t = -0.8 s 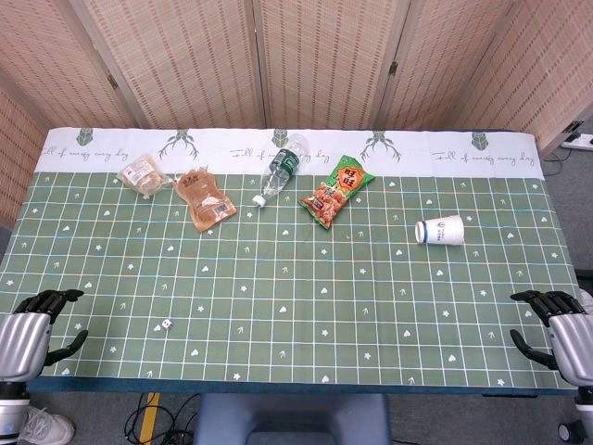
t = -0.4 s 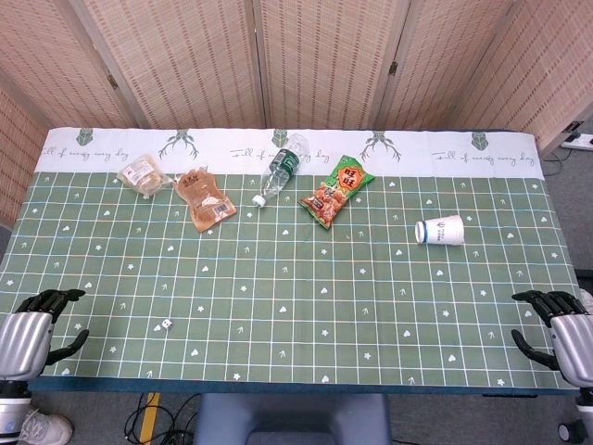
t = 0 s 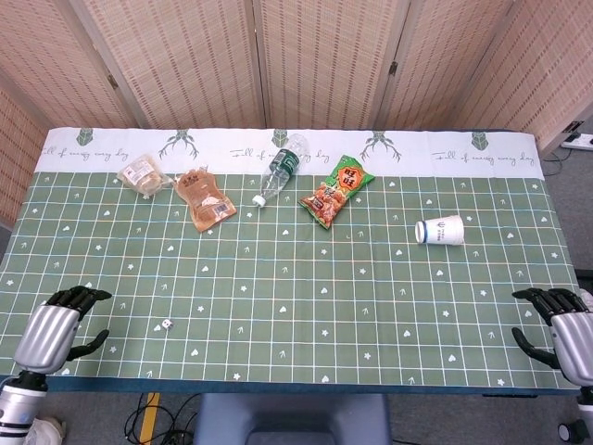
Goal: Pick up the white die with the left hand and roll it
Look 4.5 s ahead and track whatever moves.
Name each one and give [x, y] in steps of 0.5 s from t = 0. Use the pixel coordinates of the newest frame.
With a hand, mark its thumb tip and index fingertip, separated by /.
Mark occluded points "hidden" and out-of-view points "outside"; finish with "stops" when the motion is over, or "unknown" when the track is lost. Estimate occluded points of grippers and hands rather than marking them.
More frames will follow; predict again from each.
white die: [167, 324] [167, 324] [167, 324] [167, 324] [167, 322] [173, 315] [184, 301] [200, 270] [179, 264] [166, 260]
left robot hand: [107, 331]/[112, 296] [150, 335]/[161, 305] [165, 334]/[176, 308] [167, 330]/[175, 311] [166, 327]/[171, 315] [172, 319]/[176, 309] [179, 307]/[181, 286] [174, 286]/[169, 226] [120, 295]/[109, 242] [87, 300]/[72, 251]

